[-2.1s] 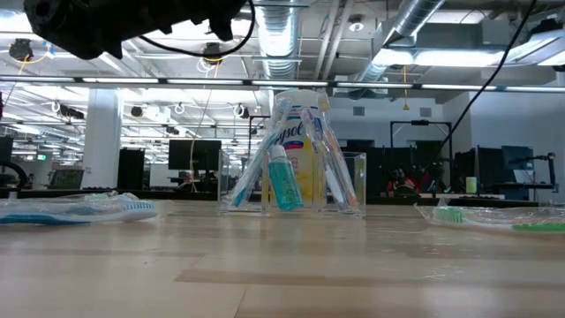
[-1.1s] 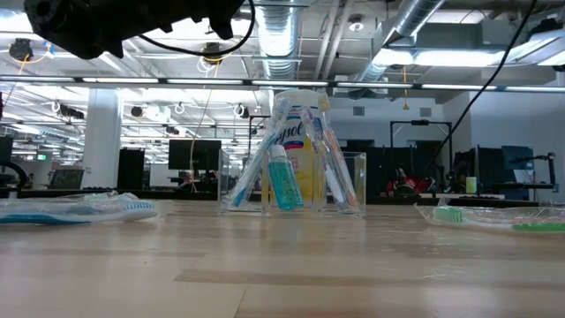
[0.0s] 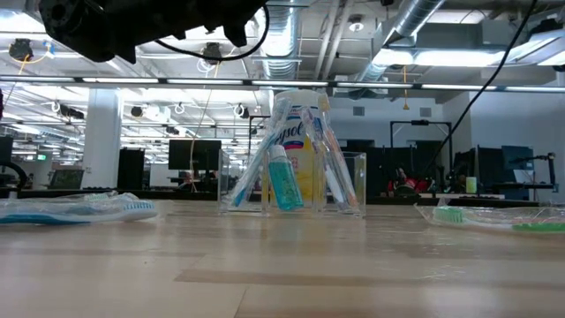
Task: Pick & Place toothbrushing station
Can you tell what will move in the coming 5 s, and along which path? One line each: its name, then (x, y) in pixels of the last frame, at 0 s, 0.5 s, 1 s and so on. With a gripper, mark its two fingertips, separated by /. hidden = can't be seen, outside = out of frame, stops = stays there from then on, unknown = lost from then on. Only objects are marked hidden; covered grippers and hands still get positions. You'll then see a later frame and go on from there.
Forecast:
small teal mouthwash bottle: hidden hidden hidden hidden (290, 3) (288, 48) (281, 84) (277, 97) (281, 112) (285, 130) (286, 137)
robot's left gripper: outside outside outside outside outside (274, 41)/(272, 32) (271, 82)/(271, 75) (267, 84)/(268, 77) (276, 100)/(278, 94) (278, 124)/(281, 119) (279, 126)/(282, 120)
robot's right gripper: outside outside outside outside outside (349, 15)/(350, 29) (352, 22)/(353, 33) stops

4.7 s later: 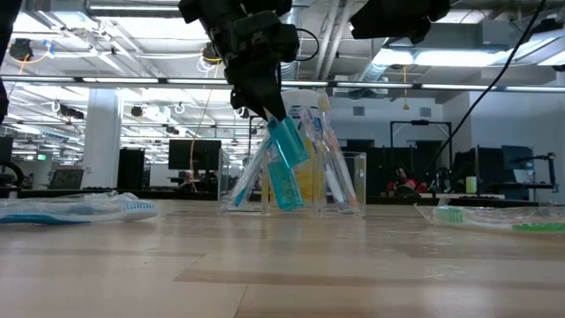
small teal mouthwash bottle: (286, 137) (286, 138) (301, 174) stops
wrapped orange toothbrush: (503, 215) (503, 215) (503, 215) (503, 215) (503, 215) (503, 215) (503, 215) (503, 215) (506, 215) (487, 194) (454, 163)
robot's left gripper: (279, 124)/(281, 119) (279, 126)/(282, 120) (287, 123)/(291, 114) (289, 113)/(293, 103) (275, 72)/(276, 59) (235, 59)/(232, 42) (217, 54)/(212, 35) (220, 51)/(216, 33) stops
robot's right gripper: (353, 24)/(353, 34) (353, 24)/(353, 34) (353, 25)/(354, 34) (353, 25)/(354, 35) (372, 61)/(374, 70) (421, 101)/(423, 111) (469, 165)/(472, 171) (491, 213)/(494, 213) (495, 226)/(496, 225) (489, 220)/(489, 220) (392, 149)/(392, 149)

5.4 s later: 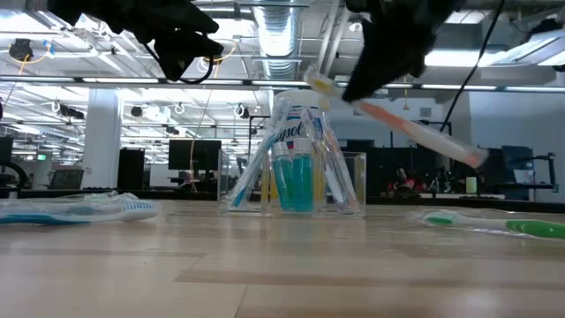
wrapped orange toothbrush: (396, 121) (330, 70) (288, 35) (268, 17) (260, 12) (260, 13) (259, 20) (252, 42) (245, 65) (240, 96) (244, 119)
robot's left gripper: (222, 49)/(218, 31) (228, 39)/(223, 21) (233, 19)/(228, 0) outside outside outside outside (261, 7)/(261, 5) (256, 57)/(256, 56) (248, 85)/(248, 84) (257, 111)/(257, 110)
robot's right gripper: (347, 102)/(347, 102) (298, 45)/(298, 45) outside outside outside outside outside outside (291, 0)/(296, 5) (294, 3)/(298, 7) (298, 8)/(302, 12)

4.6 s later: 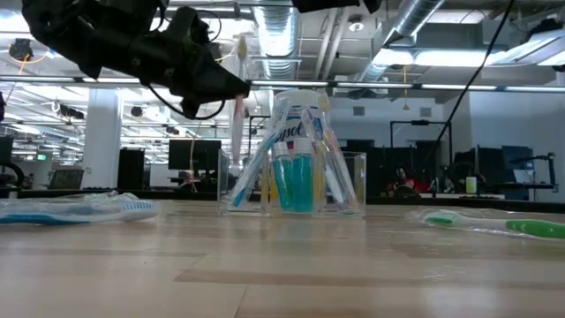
wrapped orange toothbrush: (239, 100) (245, 124) (243, 136) (244, 144) (250, 145) stops
robot's left gripper: (248, 92)/(248, 91) (257, 117)/(257, 116) (256, 131)/(257, 127) (255, 134)/(257, 124) (249, 112)/(251, 96) (213, 125)/(214, 110) (154, 166)/(155, 154) (110, 188)/(114, 176) (99, 195)/(105, 185) (108, 198)/(115, 192) (108, 216)/(115, 212)
robot's right gripper: (294, 4)/(299, 8) (299, 10)/(303, 14) (297, 19)/(301, 23) (297, 22)/(301, 26) stops

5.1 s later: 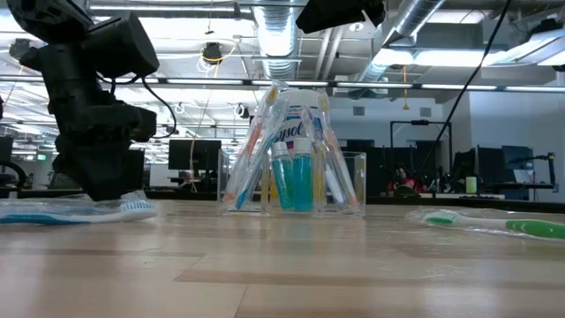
wrapped blue toothbrush: (74, 203) (100, 166) (126, 128) (179, 51) (212, 25) (245, 22) (254, 18) (251, 15) (254, 18) (257, 21) (280, 30)
robot's left gripper: (110, 212)/(115, 209) (131, 190)/(131, 190) (168, 112)/(168, 112) (200, 15)/(200, 15) outside outside outside outside outside outside outside
robot's right gripper: (299, 26)/(304, 29) (299, 26)/(304, 29) (298, 27)/(302, 31) (289, 13)/(294, 19) outside outside outside outside outside outside outside

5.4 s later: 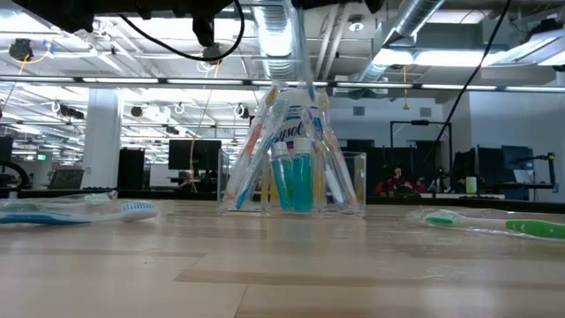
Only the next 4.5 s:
wrapped blue toothbrush: (299, 37) (328, 63) (347, 83) (343, 104) (338, 125) (334, 142) stops
robot's right gripper: (295, 5)/(295, 5) (322, 45)/(322, 45) (346, 63)/(346, 63) (337, 82)/(337, 83) (335, 104)/(335, 104) (330, 124)/(334, 125) (336, 116)/(340, 118) (375, 118)/(378, 122) (472, 162)/(476, 164) outside

